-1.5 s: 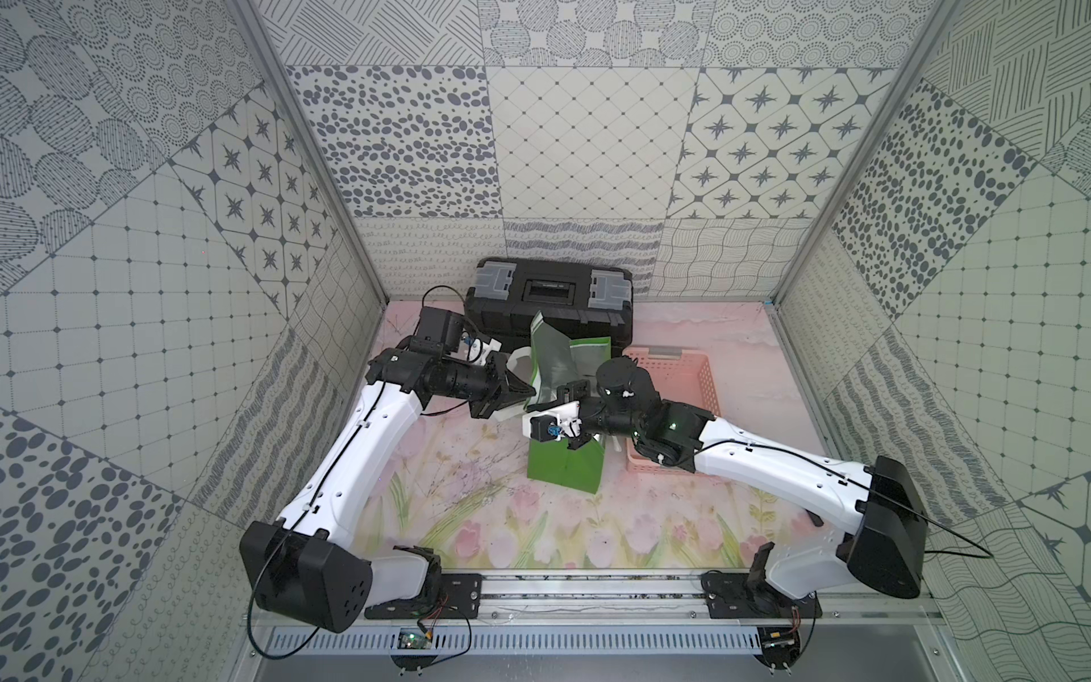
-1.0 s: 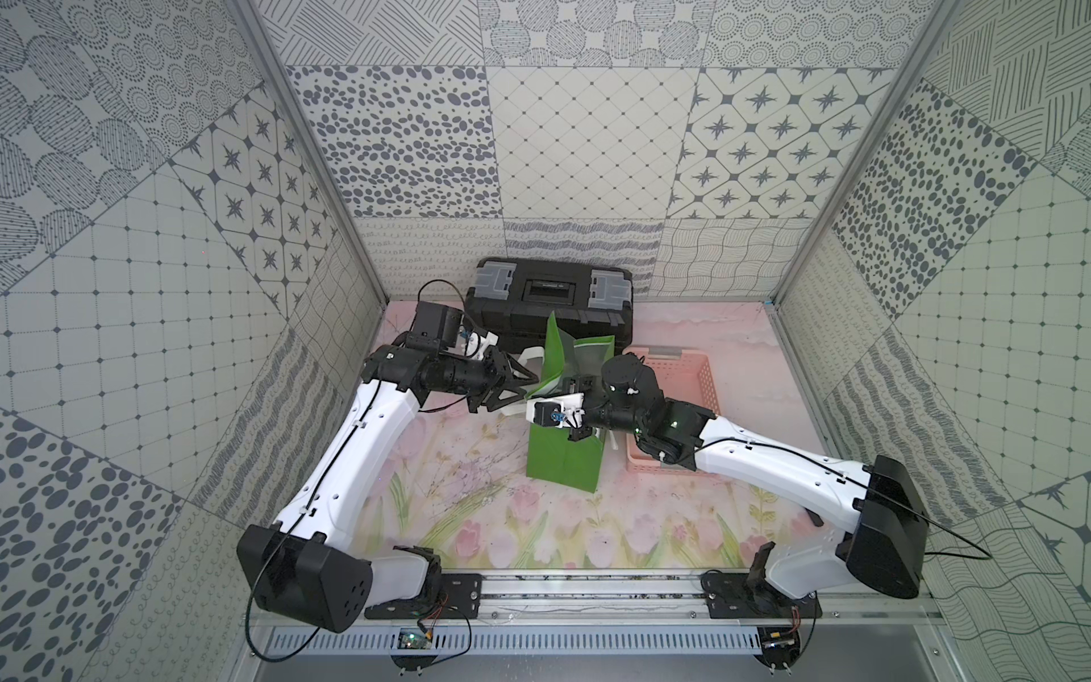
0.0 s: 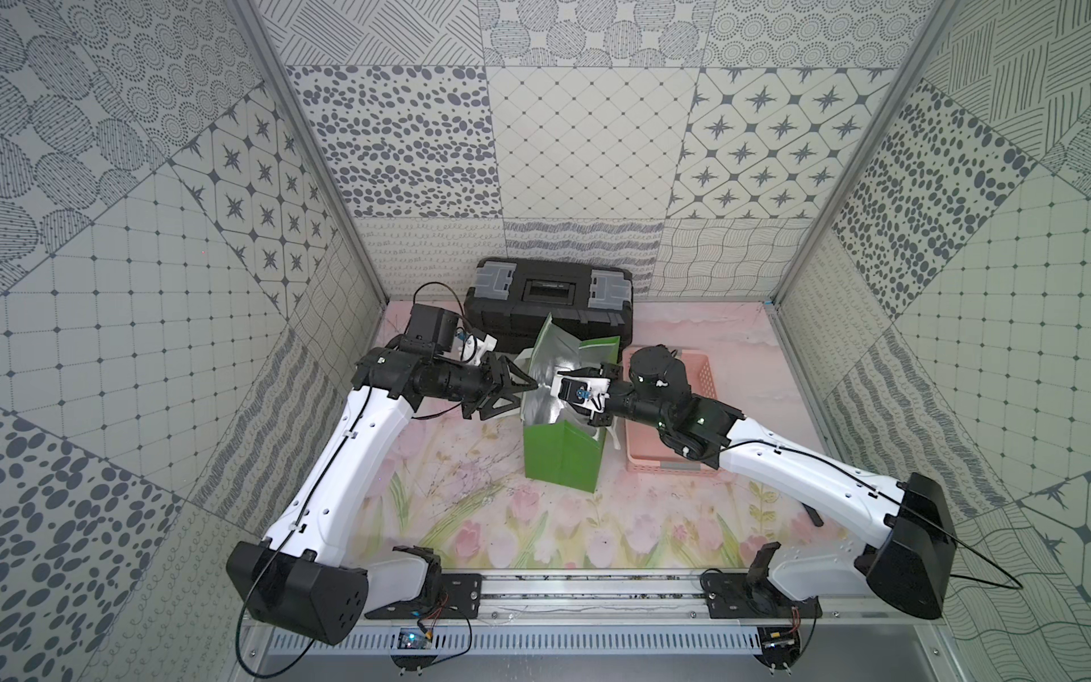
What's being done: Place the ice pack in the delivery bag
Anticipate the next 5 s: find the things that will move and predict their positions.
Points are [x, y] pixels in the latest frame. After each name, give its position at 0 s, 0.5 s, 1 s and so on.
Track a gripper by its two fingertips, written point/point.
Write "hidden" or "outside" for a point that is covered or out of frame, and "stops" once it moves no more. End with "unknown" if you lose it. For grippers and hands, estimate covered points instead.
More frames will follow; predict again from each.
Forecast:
robot's left gripper: [521, 399]/[535, 385] [532, 402]/[532, 402] [531, 411]/[541, 403] [534, 403]/[535, 402] [533, 403]/[533, 403] [519, 401]/[519, 401] stops
robot's right gripper: [555, 391]/[559, 374] [543, 423]/[543, 404] [544, 426]/[544, 405] [542, 426]/[542, 409] [535, 424]/[535, 409] [532, 414]/[533, 396] [535, 417]/[535, 401] [529, 423]/[530, 405] [525, 418]/[525, 405] [524, 412]/[524, 410] [528, 404]/[528, 402]

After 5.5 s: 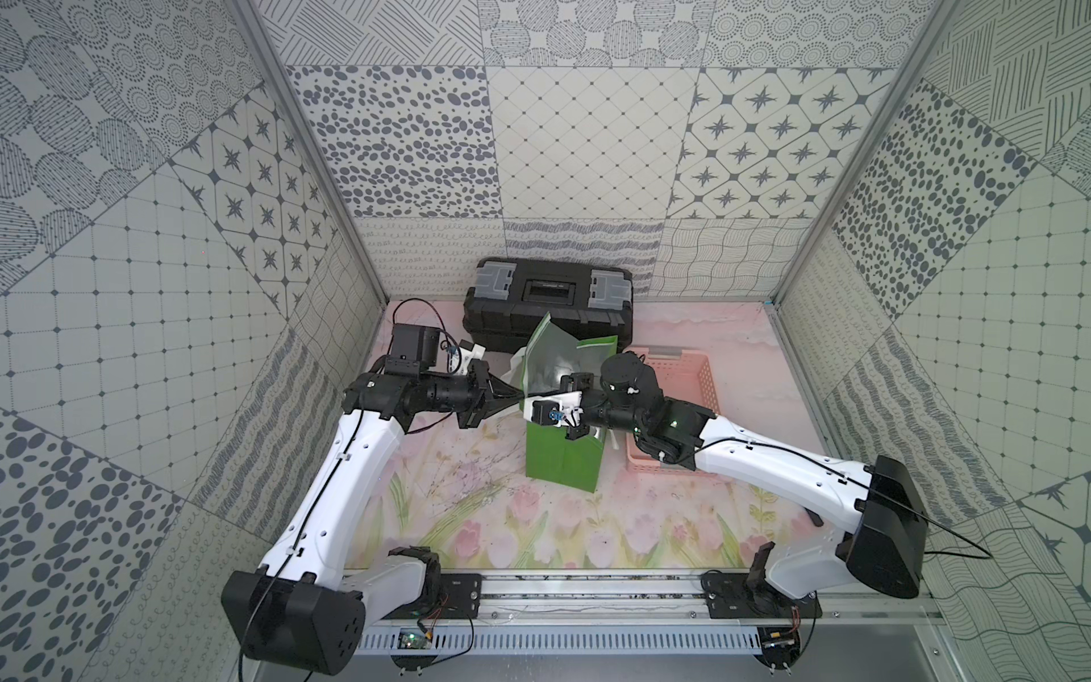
white paper strip: [528, 353] [527, 355] [527, 355] [527, 355] [527, 355] [528, 353] [545, 343] [637, 291] [732, 369] hidden [791, 414]
robot's left gripper: [521, 395]/[522, 394] [521, 396]/[521, 396] [521, 396]/[521, 396] [521, 396]/[521, 396] [520, 396]/[520, 396] [516, 395]/[523, 385] [503, 387]/[515, 369] [492, 391]/[512, 372] [490, 401]/[512, 389] [490, 424]/[513, 422] [511, 462]/[534, 469]
robot's right gripper: [530, 398]/[530, 396] [531, 415]/[530, 398] [526, 419]/[526, 402] [525, 414]/[525, 405] [523, 410]/[523, 409] [525, 405]/[525, 403] [554, 356]/[555, 355] [676, 255]/[677, 255] [781, 340]/[783, 340] [742, 371]/[781, 364] [647, 357]/[674, 330]

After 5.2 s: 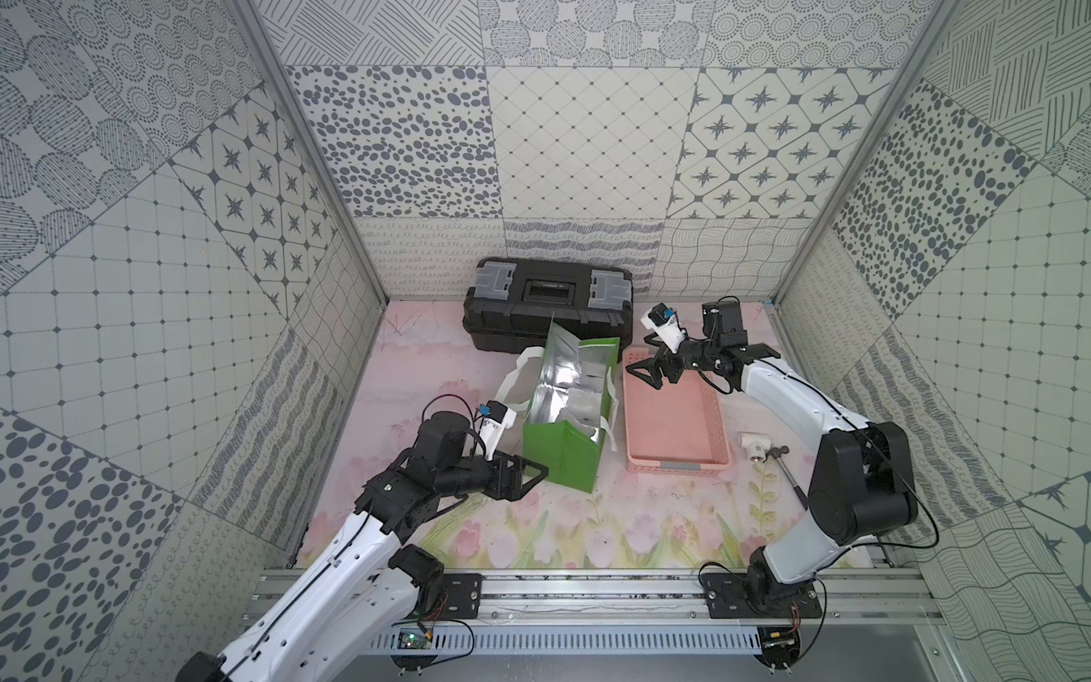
green insulated delivery bag: [568, 411] [565, 411] [575, 419] [590, 411] [602, 405] [601, 407] [599, 408] [598, 408] [595, 401] [580, 390] [575, 386]
pink plastic basket: [673, 409] [674, 409] [684, 413] [698, 415] [709, 416] stops
robot's left gripper: [521, 458]/[545, 467] [515, 424]/[547, 441] [529, 425]/[529, 425] [540, 397]/[540, 398] [553, 386]/[558, 396] [553, 393]/[559, 408] [553, 405]/[559, 423] [564, 410]/[571, 429] [559, 400]/[559, 400] [537, 387]/[537, 387] [534, 382]/[534, 382]
robot's right gripper: [626, 369]/[644, 341] [595, 362]/[599, 340] [615, 369]/[615, 368] [644, 370]/[645, 369] [661, 383]/[684, 357] [601, 457]/[604, 449] [579, 421]/[581, 417] [574, 410]/[576, 407] [604, 398]/[613, 380] [640, 406]/[652, 378] [623, 357]/[625, 352]

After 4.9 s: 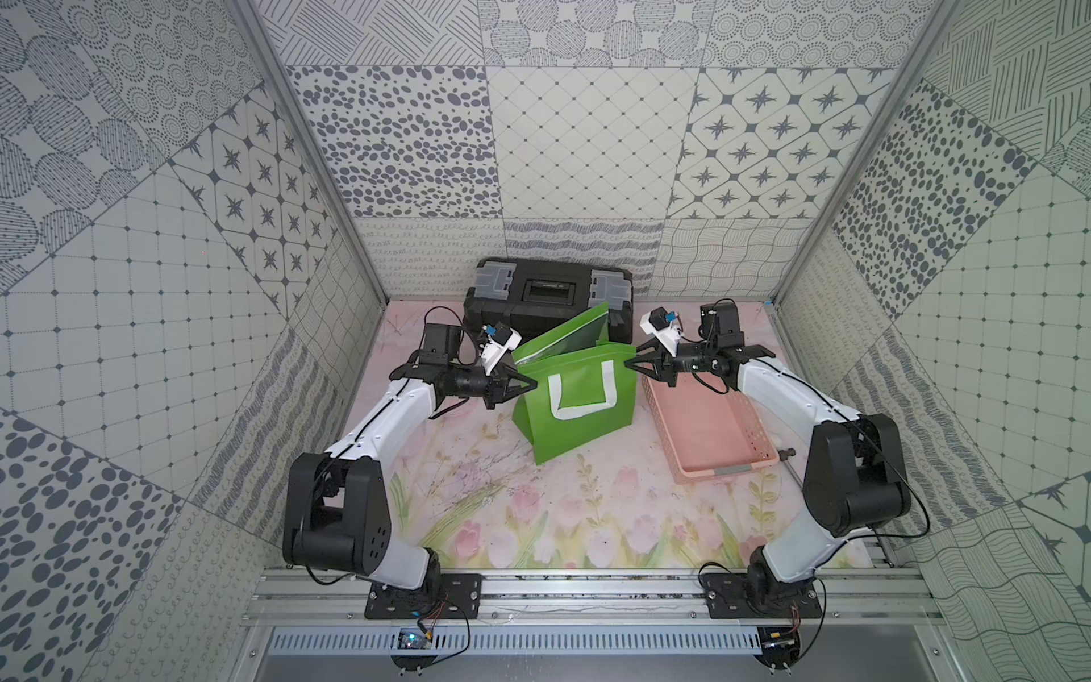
robot's right gripper: [626, 363]/[628, 355] [612, 349]/[618, 325] [593, 341]/[596, 310] [597, 370]/[597, 351] [604, 393]/[604, 370] [607, 381]/[607, 377] [608, 383]/[610, 362] [603, 372]/[605, 345] [598, 367]/[597, 335] [598, 393]/[596, 371] [607, 389]/[606, 384]

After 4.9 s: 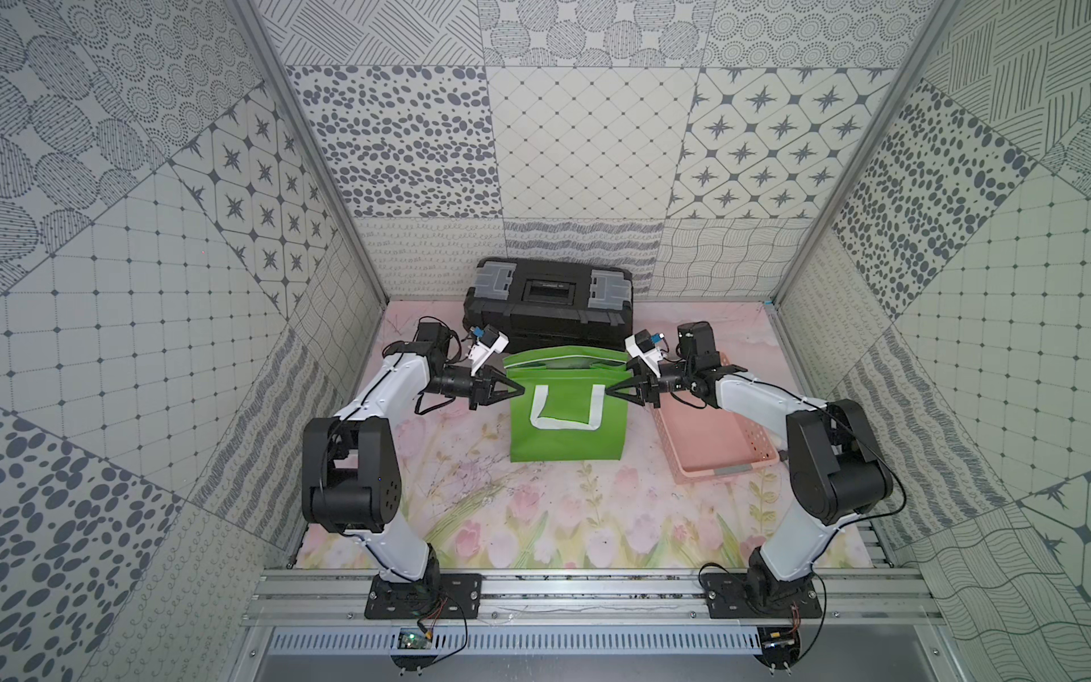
robot's left gripper: [522, 389]/[522, 389] [517, 377]/[520, 386] [511, 321]/[527, 335] [550, 273]/[569, 279] [561, 321]/[577, 328] [571, 350]/[586, 359] [577, 353]/[596, 366] [583, 345]/[602, 359] [565, 310]/[586, 318] [570, 323]/[589, 330] [580, 348]/[598, 356]

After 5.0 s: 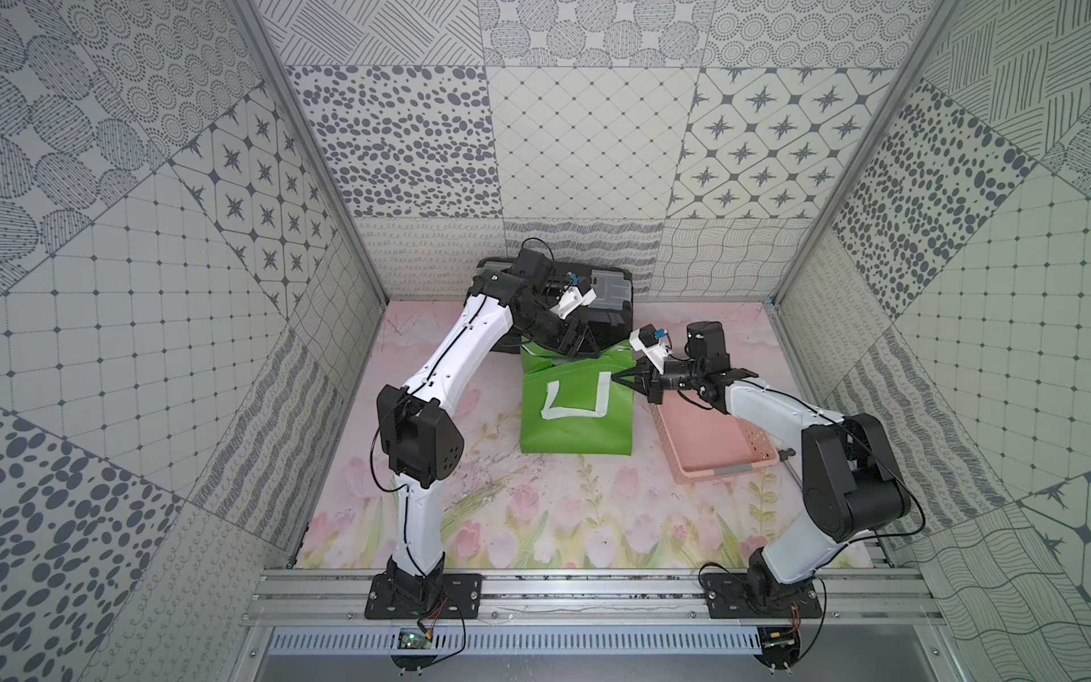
robot's left gripper: [580, 347]/[598, 355] [588, 353]/[605, 362] [590, 362]/[605, 372] [587, 361]/[601, 372] [584, 356]/[602, 370] [530, 337]/[557, 356] [510, 395]/[533, 425] [515, 362]/[536, 396] [529, 339]/[544, 374] [540, 350]/[542, 358] [540, 366]/[540, 366]
robot's right gripper: [613, 377]/[613, 375] [613, 378]/[614, 374] [620, 383]/[626, 364] [621, 366]/[627, 343] [613, 371]/[616, 365] [614, 371]/[616, 365] [614, 370]/[617, 364] [615, 371]/[618, 364] [615, 371]/[619, 363] [617, 370]/[623, 362] [631, 356]/[646, 337]

